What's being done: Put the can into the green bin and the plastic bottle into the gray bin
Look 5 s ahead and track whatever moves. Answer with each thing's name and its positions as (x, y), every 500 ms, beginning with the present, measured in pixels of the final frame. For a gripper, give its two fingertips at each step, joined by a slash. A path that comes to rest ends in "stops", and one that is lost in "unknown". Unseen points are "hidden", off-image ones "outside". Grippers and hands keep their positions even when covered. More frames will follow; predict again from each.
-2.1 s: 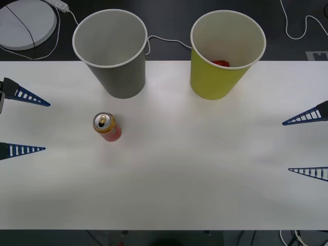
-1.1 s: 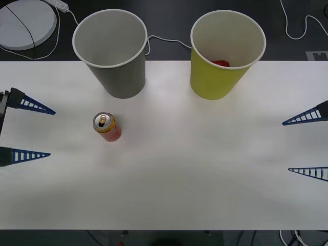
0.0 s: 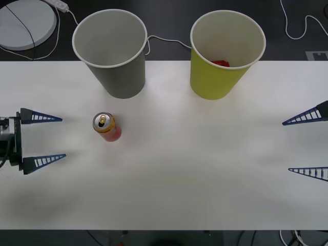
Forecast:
red and orange drink can: (107, 127) (107, 127) (107, 127) (107, 127) (107, 127) (107, 127) (108, 128) (109, 128) (99, 128) (77, 117) (60, 104)
robot's left gripper: (65, 155)/(62, 122) (77, 156)/(70, 126) (91, 152)/(81, 124) (104, 147)/(93, 121) (115, 143)/(103, 117) (123, 142)/(112, 117) (123, 136)/(115, 119) (121, 130)/(118, 124) (111, 131)/(109, 124) (90, 123)/(89, 116) (69, 111)/(68, 104)

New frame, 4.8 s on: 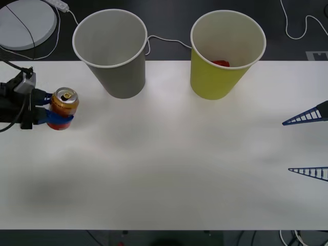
red and orange drink can: (63, 109) (56, 98) (65, 79) (96, 47) (138, 18) (199, 4) (229, 2) (237, 9) (239, 14) (225, 61) (225, 70)
robot's left gripper: (75, 115)/(74, 108) (63, 107)/(63, 99) (72, 92)/(71, 84) (99, 57)/(98, 49) (149, 30)/(146, 23) (212, 12)/(207, 5) (239, 5)/outside (247, 12)/(240, 7) (249, 18)/(238, 10) (258, 22)/(227, 3) (207, 8)/outside

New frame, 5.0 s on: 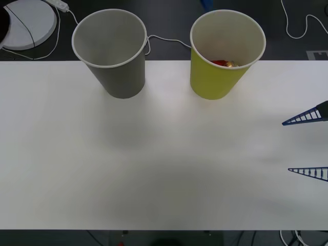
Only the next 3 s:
robot's left gripper: (207, 8)/outside (155, 14)/outside (108, 42)/(100, 11) (70, 79)/(68, 40) (45, 111)/(48, 68) (36, 133)/(44, 90) (37, 144)/(46, 102)

